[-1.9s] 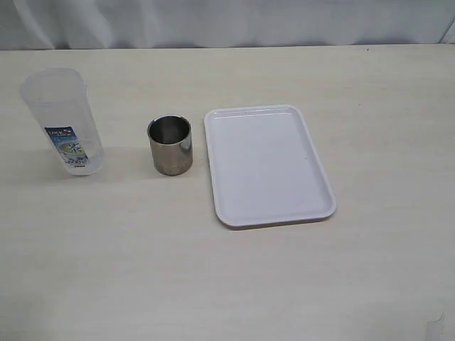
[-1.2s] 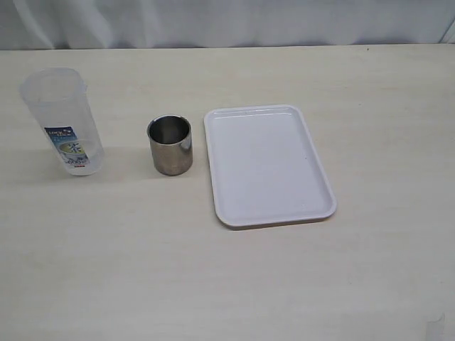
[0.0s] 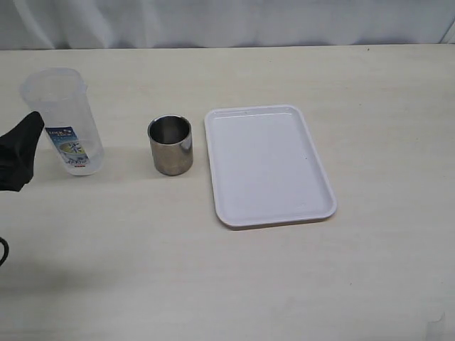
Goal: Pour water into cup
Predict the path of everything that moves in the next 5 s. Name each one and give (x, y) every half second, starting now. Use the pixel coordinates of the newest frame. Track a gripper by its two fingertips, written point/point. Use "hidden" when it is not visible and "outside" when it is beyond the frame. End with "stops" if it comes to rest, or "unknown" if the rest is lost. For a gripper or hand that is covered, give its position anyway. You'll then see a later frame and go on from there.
robot's left gripper: outside/(35, 114) outside/(69, 128) (29, 121)/(91, 138) (42, 114)/(101, 128) (43, 104)/(101, 118) (47, 113)/(104, 126) (50, 108)/(106, 122) (63, 111)/(103, 120) (67, 112)/(106, 122) stops
robot's right gripper: outside outside outside outside outside outside outside outside (436, 75)/outside (305, 98)/(356, 53) (212, 123)/(243, 79)

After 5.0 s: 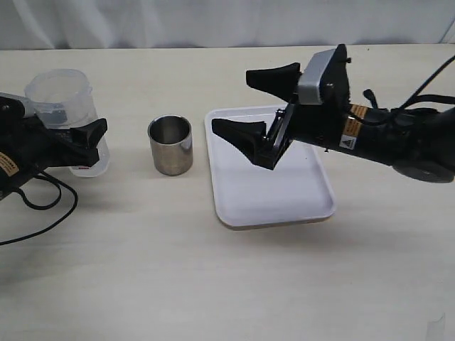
clear plastic pitcher with blue label: (68, 121) (68, 121) (68, 121) (68, 121) (68, 121) (68, 121) (68, 121) (68, 121) (73, 120) (86, 110) (101, 93)
robot's left gripper: (67, 112)/(106, 122) (67, 112)/(106, 122) (67, 112)/(106, 122) (67, 112)/(106, 122) (67, 112)/(106, 122) (67, 112)/(106, 122) (68, 112)/(106, 122) (68, 112)/(106, 122) (68, 112)/(107, 122) (85, 88)/(121, 104) (100, 68)/(132, 96)
robot's right gripper: (212, 123)/(243, 79) (201, 146)/(225, 108) (181, 160)/(204, 120) (157, 163)/(179, 122) (142, 163)/(165, 120) (144, 166)/(166, 124) (141, 165)/(165, 125) (141, 160)/(163, 125) (140, 164)/(156, 134) stops

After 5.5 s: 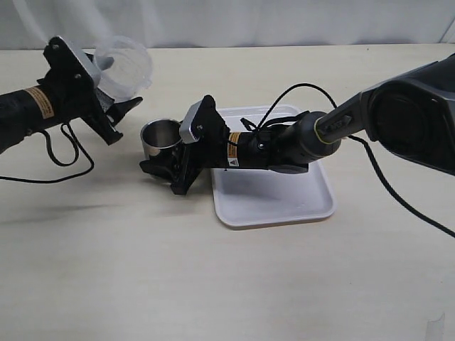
clear plastic pitcher with blue label: (116, 77) (124, 80) (127, 83) (127, 85) (128, 83) (129, 81) (129, 79) (129, 72) (129, 66) (130, 61) (130, 59)
robot's left gripper: (118, 62)/(143, 99) (125, 59)/(144, 101) (127, 57)/(141, 101) (129, 56)/(140, 99) (131, 53)/(140, 96) (133, 52)/(139, 95) (132, 46)/(138, 89) (131, 39)/(138, 82) (131, 28)/(138, 71) stops

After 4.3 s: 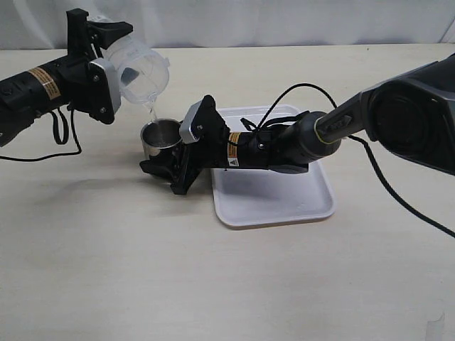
clear plastic pitcher with blue label: (129, 62) (130, 60) (130, 58) (131, 56) (132, 53) (135, 57) (143, 58) (136, 53) (139, 55) (103, 38) (80, 44)
robot's left gripper: (131, 27)/(137, 70) (133, 28)/(136, 69) (136, 26)/(136, 65) (139, 26)/(137, 64) (140, 21)/(139, 60) (147, 26)/(145, 64) (155, 28)/(151, 64) (150, 23)/(145, 57) (146, 19)/(149, 60) (99, 26)/(136, 54) (51, 34)/(90, 37)

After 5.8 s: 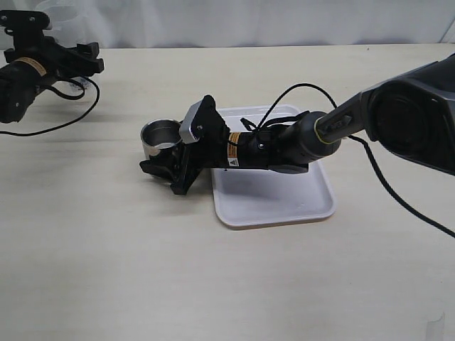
clear plastic pitcher with blue label: (67, 49) (67, 50) (68, 52) (68, 52) (68, 54) (70, 58) stops
robot's left gripper: (59, 39)/(97, 44) (60, 40)/(97, 44) (60, 43)/(97, 48) (60, 44)/(97, 49) (59, 42)/(96, 47) (59, 56)/(107, 62) (58, 71)/(110, 79) (38, 66)/(96, 77) outside/(65, 53) outside outside

